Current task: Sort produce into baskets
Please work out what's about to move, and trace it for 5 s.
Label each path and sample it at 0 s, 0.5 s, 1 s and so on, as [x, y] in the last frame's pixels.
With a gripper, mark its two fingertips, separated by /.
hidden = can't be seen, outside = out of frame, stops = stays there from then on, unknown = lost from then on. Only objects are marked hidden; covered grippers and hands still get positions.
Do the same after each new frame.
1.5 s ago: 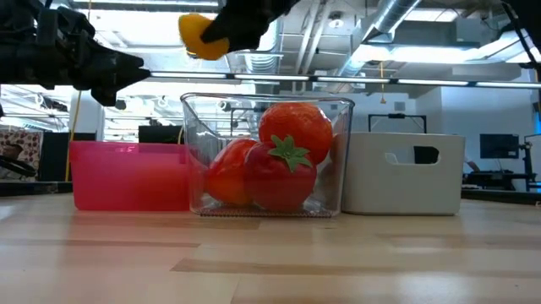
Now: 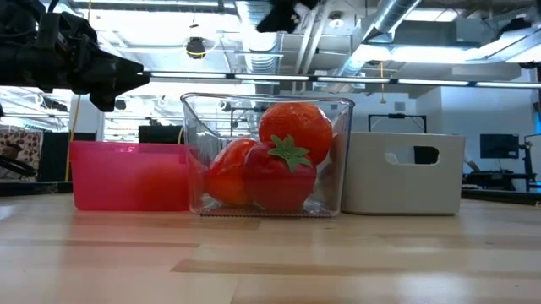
robot's right gripper: [267, 5]/[257, 33] [328, 37]/[324, 60] [392, 59]/[384, 79] [420, 85]/[404, 105] [420, 94]/[417, 97] [426, 81]/[425, 82] [418, 89]/[418, 90] stops

